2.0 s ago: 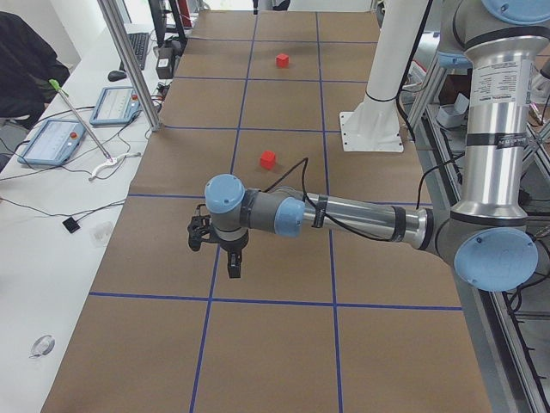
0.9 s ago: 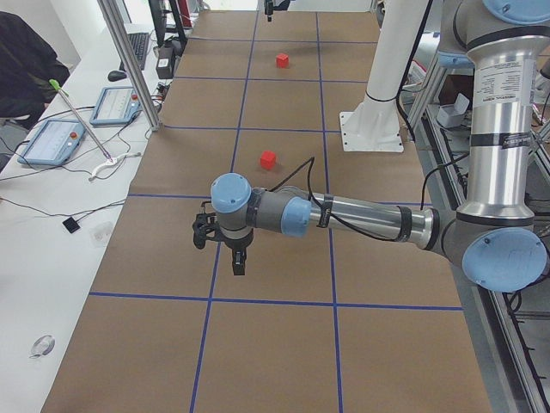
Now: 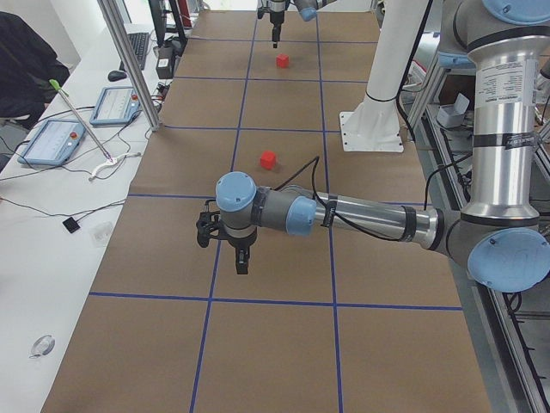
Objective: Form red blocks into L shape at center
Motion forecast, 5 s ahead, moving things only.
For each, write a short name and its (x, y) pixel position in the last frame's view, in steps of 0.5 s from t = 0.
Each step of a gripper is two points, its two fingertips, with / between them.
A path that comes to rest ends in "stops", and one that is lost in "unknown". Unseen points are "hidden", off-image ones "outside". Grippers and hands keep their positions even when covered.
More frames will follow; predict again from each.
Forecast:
red cube: (282, 61) (282, 61) (282, 61) (282, 61) (281, 62) (280, 64) (273, 75) (270, 89) (270, 107) (269, 115) (267, 119)
robot's left gripper: (244, 269)/(245, 240) (244, 267)/(245, 239) (243, 264)/(245, 236) (244, 263)/(246, 234) (244, 263)/(246, 234) (244, 261)/(246, 232) (244, 254)/(247, 226) (248, 257)/(252, 228) (255, 262)/(260, 233) stops
robot's right gripper: (275, 48)/(278, 42) (276, 57)/(282, 51) (279, 60)/(286, 53) (280, 61)/(287, 54) (280, 63)/(287, 57) (279, 64)/(283, 60) (270, 76)/(274, 72) (272, 94)/(275, 89) (271, 112)/(273, 106) (266, 121)/(268, 115) (264, 125)/(266, 118)

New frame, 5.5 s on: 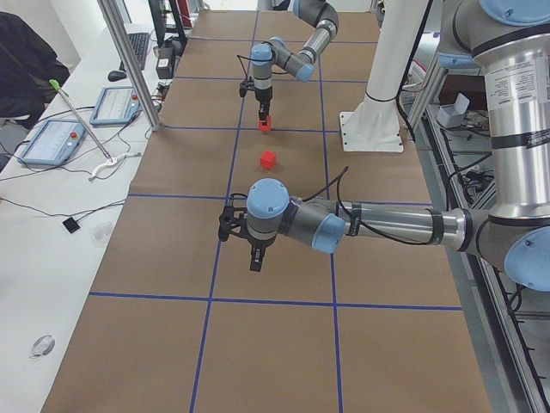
robot's left gripper: (255, 264)/(261, 235) (255, 264)/(261, 235) (255, 263)/(260, 234) (254, 263)/(260, 234) (245, 231)/(249, 204) (242, 182)/(247, 159) (260, 163)/(267, 146) (267, 161)/(275, 146) (265, 162)/(274, 148) stops
robot's right gripper: (264, 126)/(266, 119) (265, 126)/(267, 120) (266, 127)/(268, 121) (265, 128)/(267, 118) (261, 117)/(264, 107) (268, 85)/(271, 77) (268, 64)/(269, 57) stops

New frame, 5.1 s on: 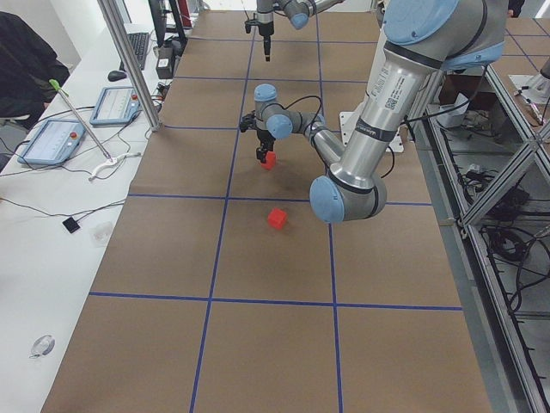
red cube: (268, 160) (266, 159) (255, 142) (252, 134) (250, 129) (249, 124) (252, 124) (254, 124) stops
robot's left gripper: (263, 163)/(271, 151) (262, 161)/(267, 154) (252, 146)/(256, 138) (242, 131)/(245, 123) (242, 128)/(244, 121) (247, 125)/(249, 118) (250, 125)/(253, 118) stops

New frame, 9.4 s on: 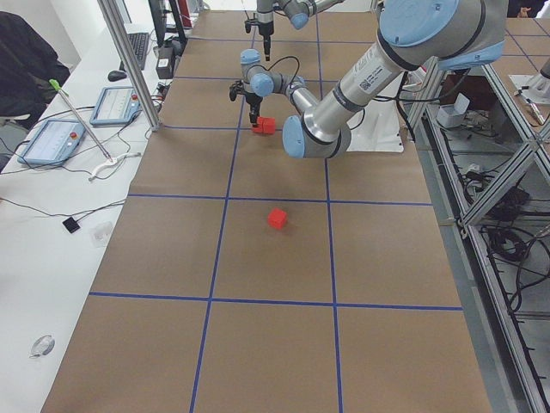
robot's left gripper: (255, 127)/(257, 119) (255, 128)/(259, 115) (263, 137)/(266, 123) (261, 171)/(269, 155) (252, 201)/(265, 185) (251, 214)/(264, 198) (255, 218)/(265, 201) (262, 221)/(272, 204) (264, 223)/(273, 205) (267, 224)/(277, 207) (269, 224)/(278, 208)

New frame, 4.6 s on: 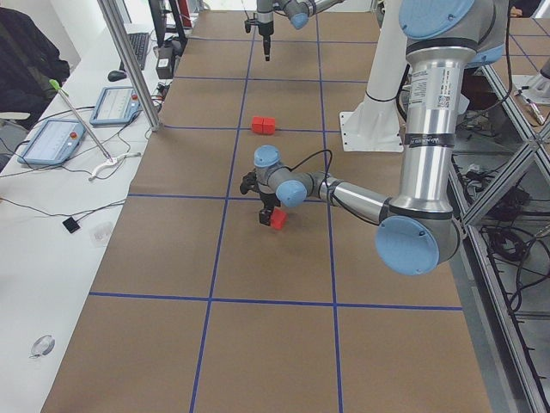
red cube: (277, 219) (278, 217) (278, 215) (271, 188) (263, 156) (259, 147) (255, 138) (253, 134) stops
robot's left gripper: (267, 224)/(277, 207) (269, 224)/(278, 208) (271, 221)/(277, 211) (264, 197)/(269, 187) (259, 164)/(258, 154) (255, 148)/(251, 141) (255, 143)/(245, 138) (259, 140)/(248, 138) stops

